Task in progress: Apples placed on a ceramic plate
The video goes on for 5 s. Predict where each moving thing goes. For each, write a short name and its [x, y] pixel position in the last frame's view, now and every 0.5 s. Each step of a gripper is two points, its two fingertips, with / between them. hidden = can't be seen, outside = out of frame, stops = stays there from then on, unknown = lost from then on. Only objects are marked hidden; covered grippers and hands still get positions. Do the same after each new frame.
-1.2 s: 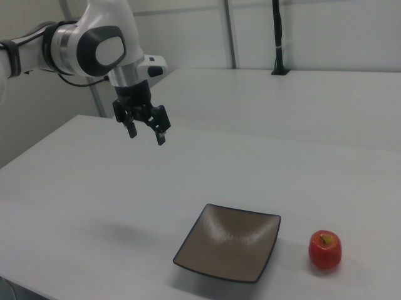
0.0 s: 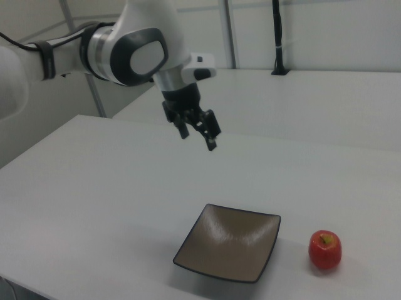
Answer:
red apple: [325, 250] [325, 250] [325, 250] [325, 250] [325, 250] [325, 250] [326, 251] [324, 245] [304, 215] [279, 193] [233, 215]
gripper: [211, 148]/[186, 138] [269, 180]/[244, 165] [300, 215]/[275, 198] [315, 235]/[290, 217] [331, 252]/[305, 232] [337, 253]/[311, 233] [336, 259]/[311, 241] [334, 258]/[315, 244] [342, 228]/[323, 216] [284, 197]/[267, 187] [235, 220]/[219, 211]

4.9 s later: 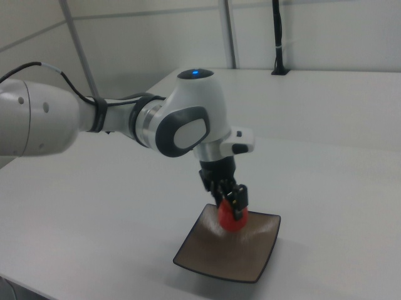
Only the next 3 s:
red apple: [233, 214] [229, 222] [226, 230] [222, 236] stops
gripper: [239, 218]/[223, 208] [229, 232]/[212, 221] [233, 230]/[209, 215] [231, 186]/[208, 173] [175, 155]/[152, 146] [163, 157]/[135, 153] [167, 158]/[139, 153]

